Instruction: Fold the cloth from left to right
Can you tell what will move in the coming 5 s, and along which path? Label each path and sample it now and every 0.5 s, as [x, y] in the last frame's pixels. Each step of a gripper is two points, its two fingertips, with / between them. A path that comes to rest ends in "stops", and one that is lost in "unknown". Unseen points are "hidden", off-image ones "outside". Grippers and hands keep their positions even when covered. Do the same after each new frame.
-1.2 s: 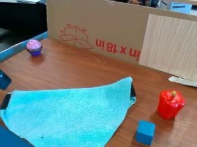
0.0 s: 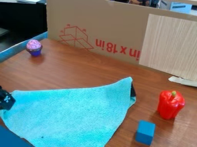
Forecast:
turquoise cloth: [68, 117] [67, 116] [65, 115] [64, 115] [64, 115] [64, 115] [64, 113] [63, 111] [68, 109] [80, 108] [93, 107]
black robot gripper: [0, 109]/[7, 109] [0, 108]/[5, 107] [0, 107]/[4, 106] [0, 106]/[3, 106] [0, 106]/[3, 106] [1, 106]/[4, 106] [2, 102]/[6, 102] [5, 97]/[9, 98] [20, 92]/[25, 93] [56, 86]/[61, 87] [91, 81]/[97, 82]

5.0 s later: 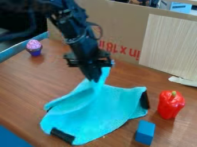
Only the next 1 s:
turquoise cloth: [93, 107] [99, 110] [105, 112]
black robot gripper: [91, 81]/[97, 82] [103, 87]/[114, 88] [114, 93]/[131, 94]

